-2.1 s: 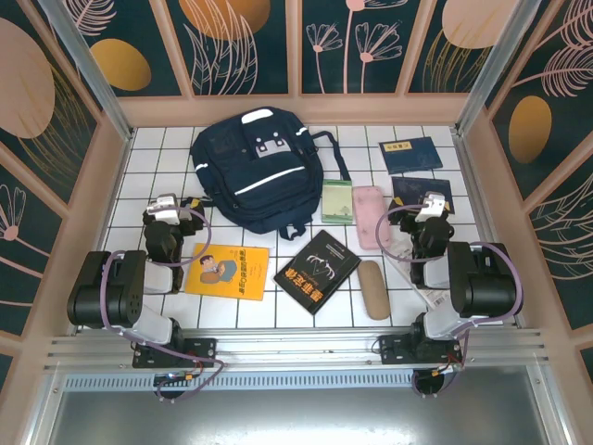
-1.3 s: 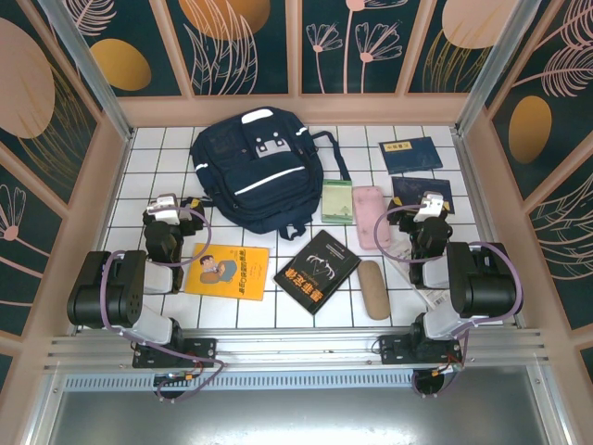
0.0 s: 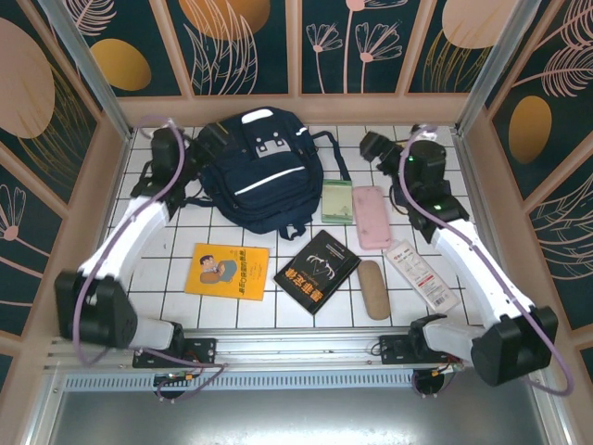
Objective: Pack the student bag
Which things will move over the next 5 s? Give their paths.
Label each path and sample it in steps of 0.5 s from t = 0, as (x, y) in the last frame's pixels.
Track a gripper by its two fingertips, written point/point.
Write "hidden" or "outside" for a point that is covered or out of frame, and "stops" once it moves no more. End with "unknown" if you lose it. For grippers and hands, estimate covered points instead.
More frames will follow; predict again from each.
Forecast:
navy backpack: (258, 172) (259, 172) (259, 172) (261, 172) (262, 172) (264, 171) (267, 169) (270, 166) (269, 166) (270, 163) (275, 159)
green notebook: (337, 201) (337, 201) (337, 201) (338, 201) (339, 202) (340, 202) (342, 200) (345, 198) (347, 197) stops
robot's left gripper: (197, 153)/(218, 132) (224, 191)/(240, 169) (228, 197)/(242, 179) (238, 196)/(240, 192) (240, 187)/(241, 186) (240, 179)/(240, 178) (236, 181)/(237, 180) (227, 173)/(238, 164) (221, 180)/(235, 172) (223, 201)/(234, 194) (230, 197)/(242, 189)
robot's right gripper: (370, 136)/(398, 150) (342, 174)/(362, 186) (302, 186)/(319, 194) (289, 191)/(302, 197) (273, 179)/(288, 191) (265, 178)/(273, 190) (268, 187)/(269, 187) (280, 172)/(280, 172) (283, 168)/(283, 169) (292, 152)/(292, 152) (297, 139)/(297, 140)

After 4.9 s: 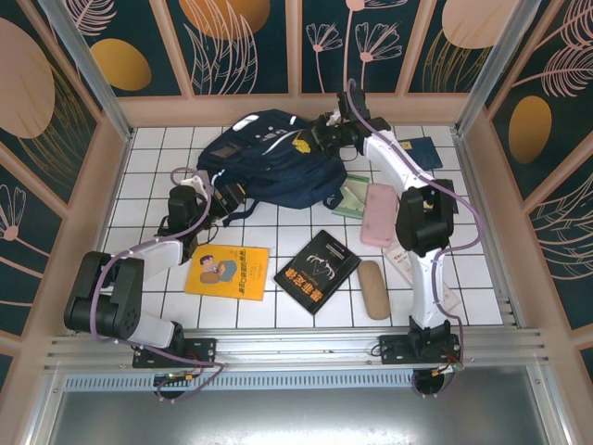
navy backpack: (274, 159) (278, 156) (278, 156) (277, 156) (276, 156) (276, 157) (276, 157) (275, 157) (268, 160) (253, 163) (250, 170)
robot's left gripper: (227, 197)/(241, 189) (241, 200)/(251, 192) (245, 196)/(254, 188) (246, 193)/(256, 185) (247, 192)/(255, 186) (249, 195)/(252, 192) (249, 199)/(250, 198) (259, 201)/(259, 200) (284, 197)/(284, 197) (296, 202)/(296, 202) (291, 217)/(292, 217)
robot's right gripper: (295, 143)/(295, 144) (297, 132)/(297, 132) (296, 131)/(296, 132) (294, 131)/(294, 131) (293, 131)/(293, 132) (293, 132)/(293, 132) (294, 132)/(294, 133) (292, 134)/(292, 134) (285, 138)/(285, 138) (268, 155)/(269, 155) (279, 162)/(291, 175)

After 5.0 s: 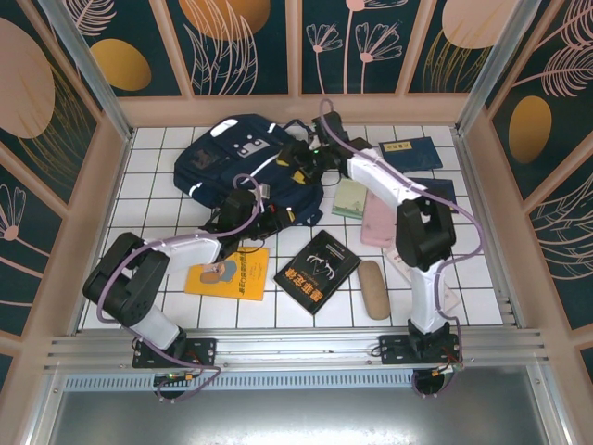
navy backpack: (250, 170) (250, 175) (248, 181) (247, 182) (264, 173) (275, 174) stops
robot's left gripper: (291, 217)/(292, 217) (286, 226)/(286, 226) (284, 229)/(285, 229) (284, 230)/(285, 230) (266, 204)/(267, 204) (246, 204)/(247, 204) (246, 216)/(246, 215) stops
robot's right gripper: (280, 162)/(292, 175) (308, 138)/(321, 149) (291, 159)/(301, 169) (293, 166)/(293, 166) (326, 148)/(326, 149) (309, 164)/(320, 172) (298, 163)/(307, 169) (278, 195)/(287, 183) (262, 199)/(265, 182) (261, 201)/(261, 199) (257, 184)/(258, 183)

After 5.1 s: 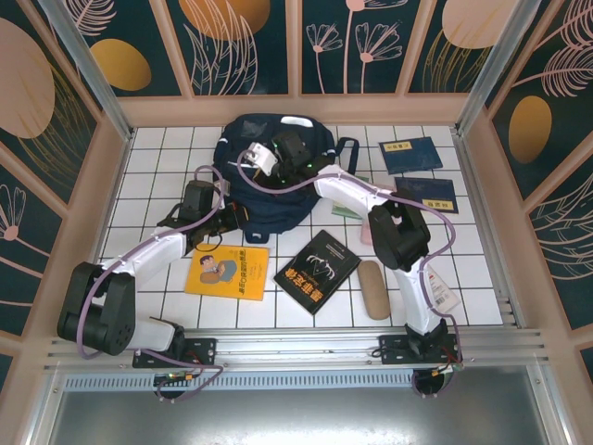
green notebook: (350, 196) (350, 196) (350, 196) (350, 196) (350, 196) (350, 196) (351, 201) (351, 207) stops
robot's left gripper: (244, 215)/(245, 215) (246, 212)/(246, 211) (259, 215)/(260, 215) (273, 216)/(274, 216) (283, 219)/(284, 219) (275, 214)/(275, 214) (268, 215)/(269, 215) (266, 218)/(267, 218) (278, 224)/(278, 224) (295, 224)/(296, 224) (311, 216)/(313, 216)
robot's right gripper: (257, 177)/(257, 177) (251, 173)/(252, 173) (251, 172)/(252, 172) (247, 169)/(248, 169) (245, 169)/(246, 169) (242, 163)/(242, 163) (258, 155)/(258, 155) (254, 157)/(254, 157) (250, 156)/(251, 156) stops

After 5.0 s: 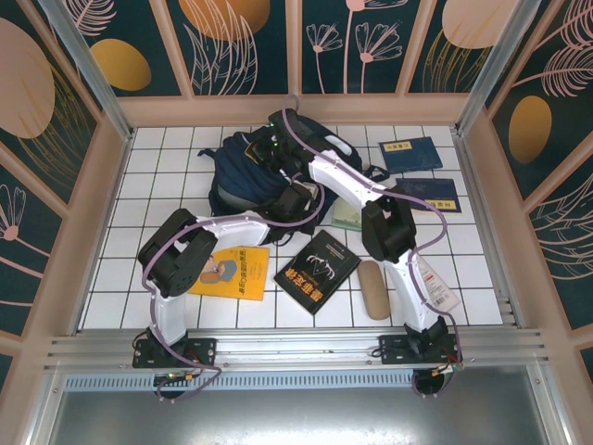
navy backpack: (283, 172) (281, 169) (279, 171) (283, 176) (285, 179) (283, 180) (281, 181) (276, 183) (271, 185) stops
robot's left gripper: (311, 216)/(313, 216) (316, 214)/(330, 219) (293, 225)/(310, 232) (235, 195)/(253, 194) (221, 180)/(237, 171) (223, 155)/(238, 145) (227, 178)/(241, 169) (229, 204)/(242, 193) (230, 180)/(250, 176) (252, 178)/(272, 181) (268, 194)/(289, 208)
robot's right gripper: (248, 154)/(248, 154) (247, 156)/(247, 156) (249, 158)/(249, 158) (250, 161)/(250, 161) (245, 184)/(255, 188) (296, 174)/(308, 181) (319, 188)/(330, 195) (294, 150)/(307, 160) (299, 144)/(318, 156) (323, 157)/(342, 169) (330, 180)/(349, 190)

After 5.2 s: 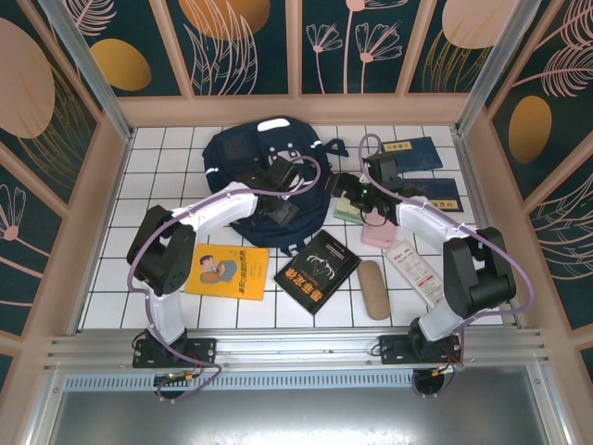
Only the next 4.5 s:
navy backpack: (269, 182) (268, 176) (267, 172) (265, 175) (258, 177) (253, 177) stops
black book with orange lettering: (317, 272) (317, 272) (317, 272) (317, 272) (317, 272) (317, 272) (317, 272) (317, 271) (313, 267) (307, 265)
robot's left gripper: (267, 198)/(287, 213) (276, 198)/(288, 206) (286, 195)/(287, 195) (282, 170)/(283, 169) (270, 164)/(271, 164) (254, 182)/(269, 178) (274, 286)/(291, 285) (284, 293)/(301, 288) (274, 281)/(296, 276) (268, 277)/(290, 272)
robot's right gripper: (330, 186)/(349, 196) (328, 192)/(344, 201) (327, 193)/(341, 201) (326, 187)/(341, 196) (330, 186)/(345, 195) (330, 221)/(350, 226) (332, 229)/(354, 234) (326, 236)/(348, 240) (319, 237)/(336, 241) (324, 234)/(328, 235)

